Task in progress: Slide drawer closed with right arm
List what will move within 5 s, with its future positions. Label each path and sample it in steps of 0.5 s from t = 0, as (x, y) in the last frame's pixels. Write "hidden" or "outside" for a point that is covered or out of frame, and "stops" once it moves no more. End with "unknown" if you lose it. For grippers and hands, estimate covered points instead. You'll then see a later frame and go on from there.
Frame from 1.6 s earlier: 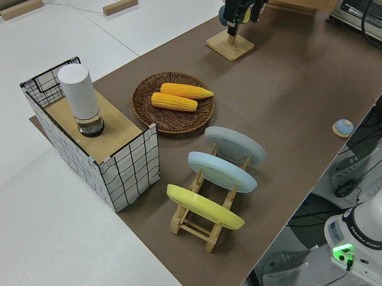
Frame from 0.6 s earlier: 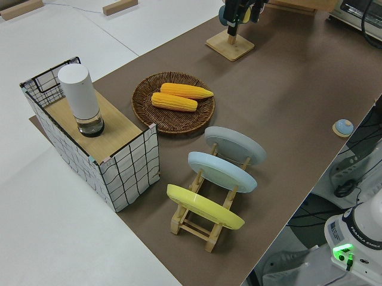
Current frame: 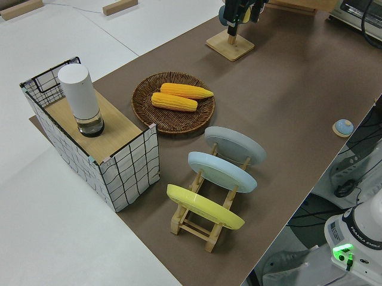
wooden drawer: (307, 3) (307, 3) (307, 3) (307, 3) (307, 3) (307, 3) (307, 3) (307, 3) (310, 2) (316, 1) hidden

